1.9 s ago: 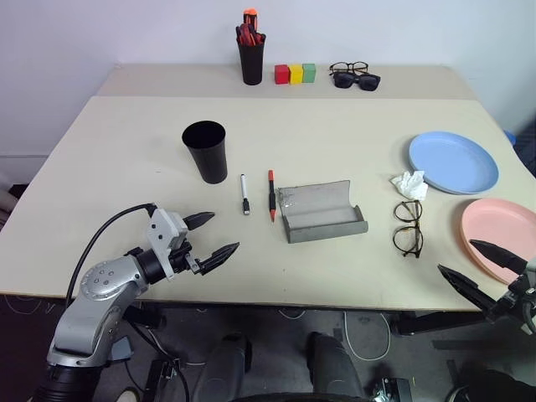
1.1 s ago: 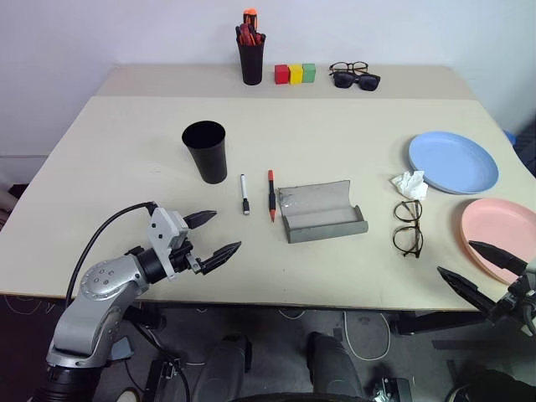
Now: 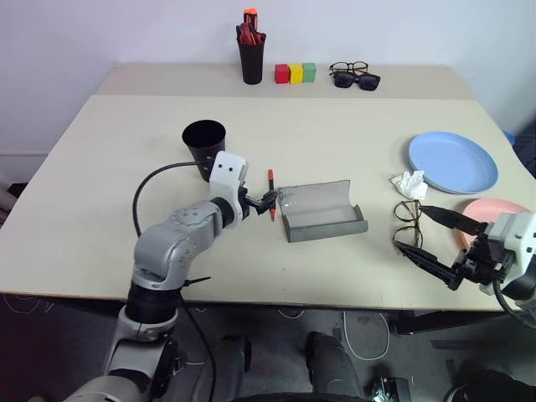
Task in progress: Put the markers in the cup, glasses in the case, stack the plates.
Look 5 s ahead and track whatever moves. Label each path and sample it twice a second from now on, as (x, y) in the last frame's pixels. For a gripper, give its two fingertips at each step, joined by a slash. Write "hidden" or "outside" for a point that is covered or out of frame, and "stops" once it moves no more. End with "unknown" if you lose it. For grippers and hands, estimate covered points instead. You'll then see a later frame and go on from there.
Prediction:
white marker with black cap: (245, 194) (245, 194) (245, 194) (242, 192) (270, 117) (232, 68) (205, 76) hidden (203, 151) stops
left gripper: (237, 178)/(277, 193) (231, 178)/(271, 183) (229, 187)/(262, 187) (238, 189)/(248, 189) (266, 122)/(271, 123) (228, 77)/(235, 77) (201, 83)/(209, 83) (206, 101)/(249, 102) (234, 160)/(274, 160) (250, 185)/(280, 184) (265, 191)/(276, 191)
right gripper: (418, 207)/(393, 241) (400, 206)/(380, 244) (400, 207)/(380, 245) (404, 210)/(382, 245) (406, 200)/(382, 233) (401, 192)/(376, 224) (398, 191)/(372, 223) (400, 197)/(376, 229) (406, 201)/(381, 232) (410, 202)/(385, 232) (411, 200)/(384, 231)

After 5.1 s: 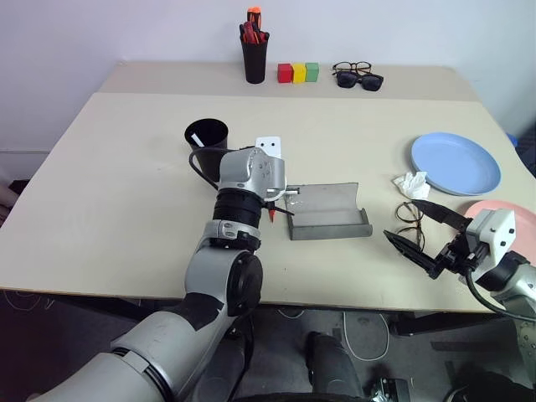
red and black marker: (271, 197) (251, 146) (223, 81) (212, 91) hidden (212, 144) stops
gray glasses case: (327, 212) (327, 211) (327, 210) (327, 210) (327, 210) (327, 210) (327, 212) (325, 214) (313, 199) (311, 190) (310, 188)
left gripper: (268, 192)/(275, 192) (247, 144)/(254, 144) (218, 84)/(227, 85) (207, 94)/(216, 95) (203, 95)/(243, 107) (291, 183)/(302, 212) (311, 218)/(311, 250) (311, 223)/(312, 242) (300, 206)/(302, 223) (299, 203)/(301, 214) (297, 204)/(299, 212)
right gripper: (410, 200)/(384, 230) (404, 188)/(378, 221) (394, 173)/(370, 211) (391, 169)/(368, 207) (399, 169)/(374, 205) (423, 216)/(396, 246) (438, 224)/(405, 252) (444, 237)/(410, 263) (445, 230)/(410, 257) stops

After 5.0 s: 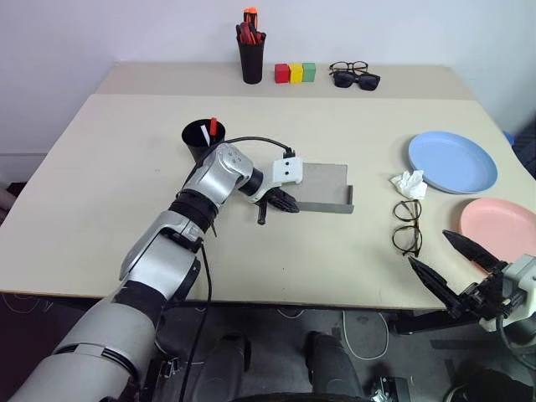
gray glasses case: (310, 188) (320, 217) (317, 223) (333, 229) (335, 227) (332, 225) stops
round tortoiseshell glasses: (409, 228) (409, 228) (409, 228) (409, 228) (409, 228) (406, 226) (404, 225) (401, 224) (398, 224) (383, 206) (360, 196)
left gripper: (297, 204)/(299, 212) (306, 234)/(308, 242) (305, 241)/(307, 250) (320, 247)/(322, 255) (318, 224)/(321, 253) (288, 196)/(295, 230) (276, 212)/(279, 247) stops
right gripper: (442, 230)/(408, 257) (436, 238)/(405, 261) (432, 234)/(401, 256) (435, 233)/(402, 253) (442, 220)/(412, 235) (441, 221)/(420, 223) (410, 222)/(405, 224) (402, 221)/(397, 223) (394, 222)/(390, 224) (384, 208)/(381, 211) (360, 198)/(357, 205)

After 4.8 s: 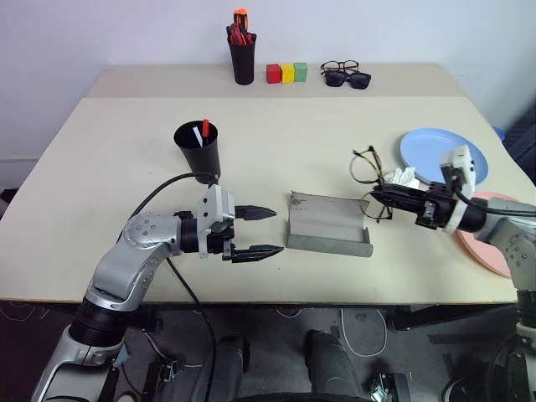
white marker with black cap: (203, 147) (203, 147) (203, 147) (205, 146) (214, 144) (211, 145) stops
red and black marker: (205, 146) (205, 146) (205, 146) (208, 145) (217, 144) (213, 144) stops
gray glasses case: (329, 224) (329, 224) (336, 226) (339, 232) (345, 235) (343, 234) (344, 235) (347, 242) (351, 254) (353, 260) (353, 260)
round tortoiseshell glasses: (373, 184) (340, 213) (341, 224) (344, 235) (350, 240) (348, 240) (348, 241) (351, 246) hidden hidden hidden
pink plate: (506, 236) (506, 236) (506, 236) (509, 239) (517, 245) (515, 244) stops
crumpled white tissue: (403, 182) (403, 182) (403, 182) (406, 182) (415, 187) (412, 186) stops
left gripper: (277, 214)/(285, 248) (266, 213)/(275, 247) (264, 213)/(274, 246) (268, 203)/(279, 235) (301, 184)/(305, 193) (321, 174)/(323, 178) (322, 186)/(323, 191) (318, 207)/(317, 212) (319, 235)/(317, 240) (331, 222)/(328, 234) (338, 202)/(335, 230)
right gripper: (374, 188)/(370, 193) (340, 214)/(337, 221) (344, 225)/(342, 233) (349, 205)/(344, 235) (404, 235)/(384, 272) (447, 273)/(410, 306) (455, 277)/(415, 308) (454, 271)/(414, 302) (454, 267)/(414, 297) (478, 255)/(433, 278) (492, 246)/(446, 261)

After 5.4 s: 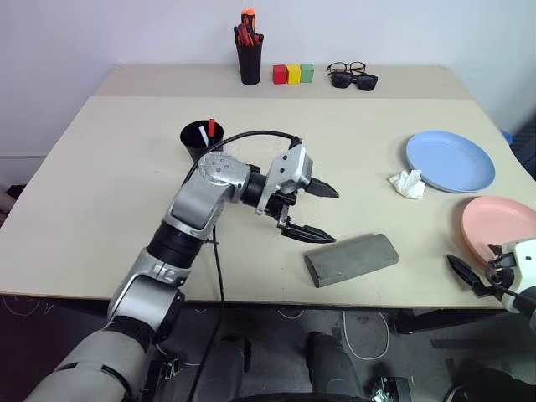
white marker with black cap: (209, 145) (209, 145) (206, 146) (202, 147) (202, 147) (202, 147) (202, 147) (198, 148) stops
red and black marker: (212, 144) (212, 144) (208, 145) (204, 146) (204, 146) (204, 146) (204, 146) (200, 147) stops
pink plate: (512, 241) (516, 237) (511, 186) (493, 140) (446, 156) (447, 156) (446, 155) (442, 153) stops
crumpled white tissue: (408, 184) (408, 184) (406, 183) (404, 182) (403, 182) (401, 182) (402, 182) (403, 176) (412, 160) (427, 153) (436, 158)
left gripper: (339, 197)/(337, 240) (336, 198)/(336, 243) (333, 200)/(334, 244) (325, 201)/(331, 244) (310, 197)/(323, 238) (306, 194)/(319, 234) (300, 191)/(315, 230) (300, 190)/(315, 229) (301, 188)/(316, 228) (300, 185)/(316, 225) (297, 183)/(314, 222)
right gripper: (488, 245)/(447, 255) (483, 238)/(465, 242) (478, 193)/(466, 196) (467, 147)/(453, 157) (434, 147)/(403, 171) (414, 173)/(387, 189) (405, 179)/(390, 187) (405, 172)/(399, 176) (417, 155)/(411, 159) (439, 141)/(433, 143) (457, 142)/(450, 141)

